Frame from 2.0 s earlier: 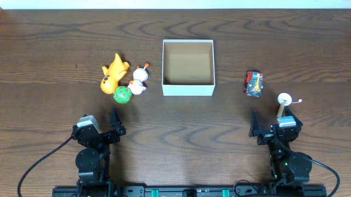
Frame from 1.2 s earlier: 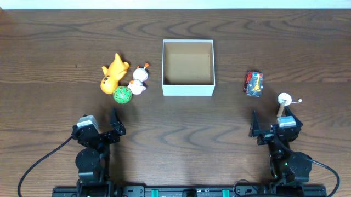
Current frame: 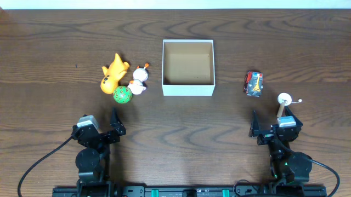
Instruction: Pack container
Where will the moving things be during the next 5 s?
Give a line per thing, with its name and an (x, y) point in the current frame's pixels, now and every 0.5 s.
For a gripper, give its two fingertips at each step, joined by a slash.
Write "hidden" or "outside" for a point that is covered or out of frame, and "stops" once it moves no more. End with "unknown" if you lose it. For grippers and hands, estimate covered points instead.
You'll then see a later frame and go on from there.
robot's left gripper: (87, 116)/(114, 109) (87, 116)/(114, 109) (87, 116)/(114, 109) (87, 116)/(114, 109) (87, 116)/(114, 109) (87, 116)/(114, 109) (87, 116)/(114, 109) (87, 116)/(114, 109) (87, 116)/(114, 109) (82, 112)/(111, 105) (68, 64)/(102, 60)

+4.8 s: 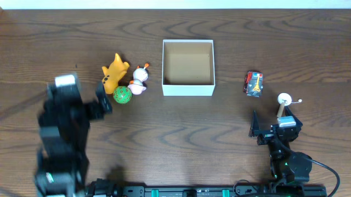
orange rubber animal toy: (114, 74) (114, 74) (114, 74) (114, 74) (108, 49) (140, 32) (166, 37) (170, 48) (174, 60) stops
robot's left gripper: (66, 83)/(101, 78) (82, 59)/(112, 59) (95, 69)/(120, 75) (106, 79)/(119, 83) (102, 61)/(103, 62) (147, 38)/(148, 38) (180, 57)/(181, 57) (174, 59)/(175, 59) (173, 61)/(174, 61) stops

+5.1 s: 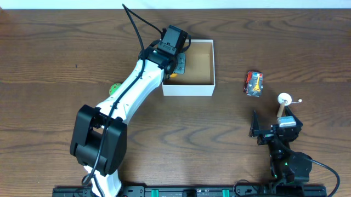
orange rubber animal toy: (173, 60) (175, 63) (177, 67) stops
robot's left gripper: (172, 62)/(173, 62) (174, 64)/(175, 64) (175, 70)/(176, 71) (170, 70)/(181, 71) (170, 63)/(184, 65) (115, 40)/(140, 37) (74, 52)/(104, 44) (75, 55)/(104, 47) stops
robot's right gripper: (254, 111)/(284, 108) (254, 111)/(284, 108) (254, 111)/(284, 108) (254, 111)/(284, 108) (254, 111)/(284, 108) (254, 111)/(284, 108) (255, 110)/(286, 107) (261, 99)/(294, 96) (256, 62)/(285, 60) (249, 68)/(276, 67) (251, 72)/(277, 73)

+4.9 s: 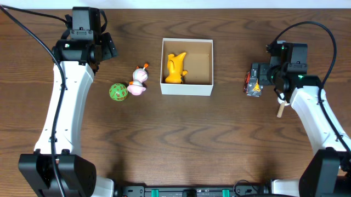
red and grey toy truck: (253, 84) (253, 84) (253, 84) (253, 83) (254, 79) (232, 69) (208, 59) (197, 58) (196, 66) (195, 73) (197, 71)
robot's right gripper: (251, 70)/(277, 70) (241, 80)/(266, 79) (244, 82)/(268, 82) (245, 81)/(260, 81) (247, 78)/(261, 78) (232, 63)/(248, 62) (196, 57)/(211, 54) (186, 59)/(200, 56) (186, 67)/(200, 64) (188, 73)/(202, 71) (192, 68)/(206, 66)

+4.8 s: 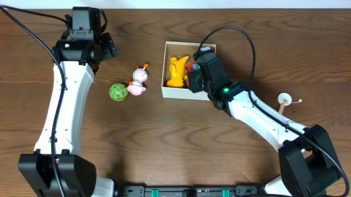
red and grey toy truck: (195, 74) (200, 67) (203, 64) (203, 66) (204, 66) (206, 62) (206, 62) (206, 63) (203, 68) (203, 68) (204, 74)
robot's right gripper: (189, 74)/(203, 71) (197, 63)/(211, 61) (197, 62)/(211, 61) (197, 65)/(211, 65) (198, 66)/(213, 65) (200, 62)/(215, 60) (200, 60)/(214, 60) (199, 60)/(214, 61) (196, 66)/(210, 66) (197, 65)/(211, 66) (196, 64)/(213, 64)

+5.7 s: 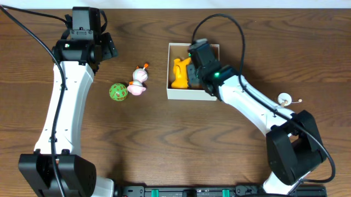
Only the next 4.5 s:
robot's right gripper: (194, 69)/(199, 68) (200, 75)/(203, 74) (199, 74)/(203, 72) (197, 77)/(199, 76) (198, 67)/(200, 66) (197, 71)/(198, 70) (190, 75)/(191, 74) (190, 64)/(190, 64) (190, 67)/(190, 67) (198, 68)/(198, 68)

